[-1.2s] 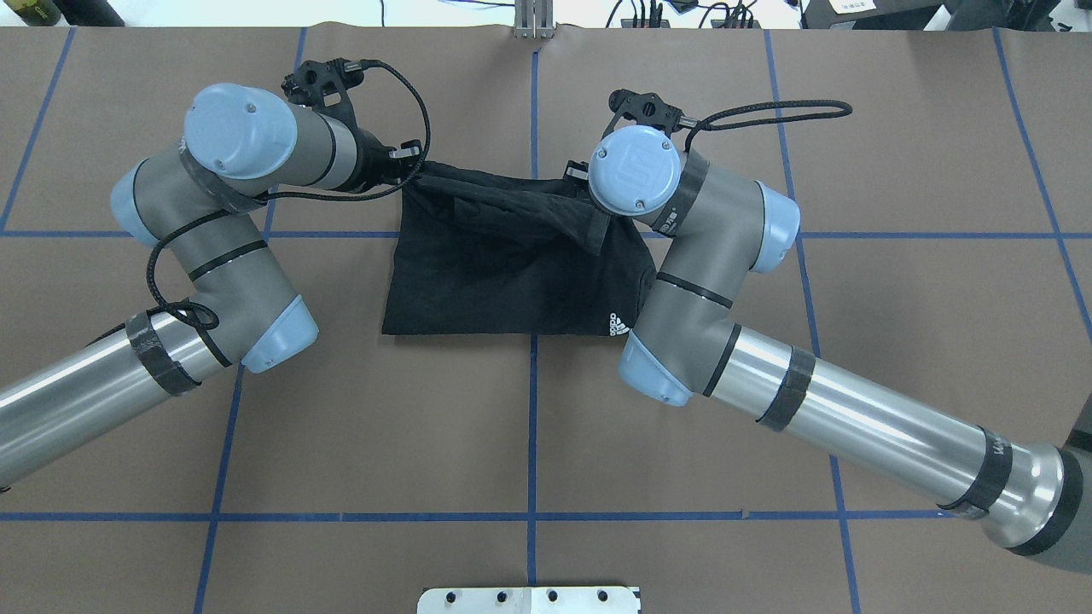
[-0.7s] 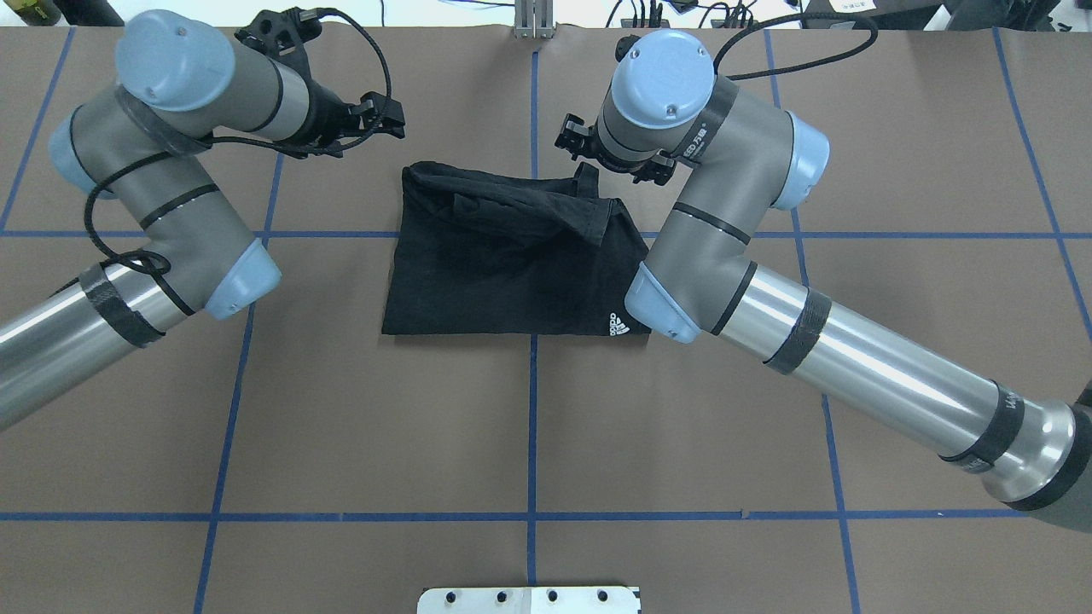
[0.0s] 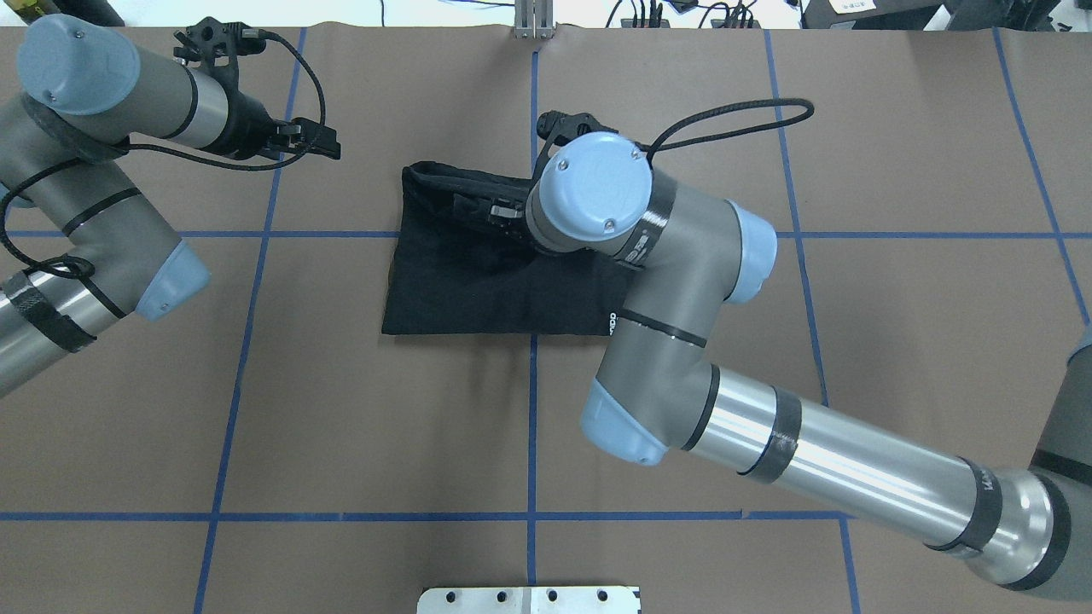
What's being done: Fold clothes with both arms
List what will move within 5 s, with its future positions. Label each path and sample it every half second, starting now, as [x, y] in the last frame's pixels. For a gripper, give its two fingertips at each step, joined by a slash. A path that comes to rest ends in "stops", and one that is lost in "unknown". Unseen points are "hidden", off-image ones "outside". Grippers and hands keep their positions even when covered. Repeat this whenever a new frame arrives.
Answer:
robot's left gripper: [283, 152]/[339, 153] [281, 153]/[337, 153] [282, 151]/[338, 151] [280, 155]/[336, 155] [277, 160]/[332, 160] [251, 158]/[310, 158] [127, 140]/[196, 160] outside outside outside outside
robot's right gripper: [522, 230]/[551, 237] [517, 279]/[517, 279] [523, 242]/[523, 242] [572, 161]/[572, 161] [580, 111]/[580, 111] [589, 118]/[605, 120] [661, 125]/[725, 124] [824, 150]/[899, 137] [1033, 203]/outside outside outside

